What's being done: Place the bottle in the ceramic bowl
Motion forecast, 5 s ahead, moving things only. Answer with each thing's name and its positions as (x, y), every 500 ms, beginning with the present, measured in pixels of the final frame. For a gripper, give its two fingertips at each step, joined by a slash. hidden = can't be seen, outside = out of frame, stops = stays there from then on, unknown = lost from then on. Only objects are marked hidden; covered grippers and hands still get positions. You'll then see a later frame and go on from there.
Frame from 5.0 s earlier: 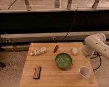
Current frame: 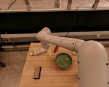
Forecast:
robot's right gripper: (49, 55)/(42, 47) (48, 54)/(40, 47) (46, 54)/(38, 48) (44, 54)/(36, 48) (42, 55)/(34, 50) (41, 55)/(33, 51) (42, 56)/(33, 51) (41, 56)/(33, 52) (41, 56)/(32, 52) (40, 57)/(32, 53) (40, 57)/(31, 54)

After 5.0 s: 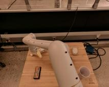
robot's right gripper: (40, 57)/(31, 54) (40, 58)/(31, 55) (39, 58)/(31, 56) (39, 59)/(30, 56) (37, 59)/(33, 58) (36, 59)/(34, 58) (38, 60)/(32, 58) (38, 60)/(31, 58) (36, 60)/(33, 59) (36, 60)/(32, 59) (37, 61)/(32, 60)

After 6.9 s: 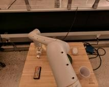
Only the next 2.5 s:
white plastic bottle: (39, 51) (39, 51) (40, 52) (41, 51) (41, 51) (41, 49)
robot's right gripper: (44, 50)/(35, 49) (45, 49)/(37, 49) (43, 50)/(39, 50) (41, 49)/(41, 49) (42, 48)/(41, 48) (43, 47)/(42, 47)

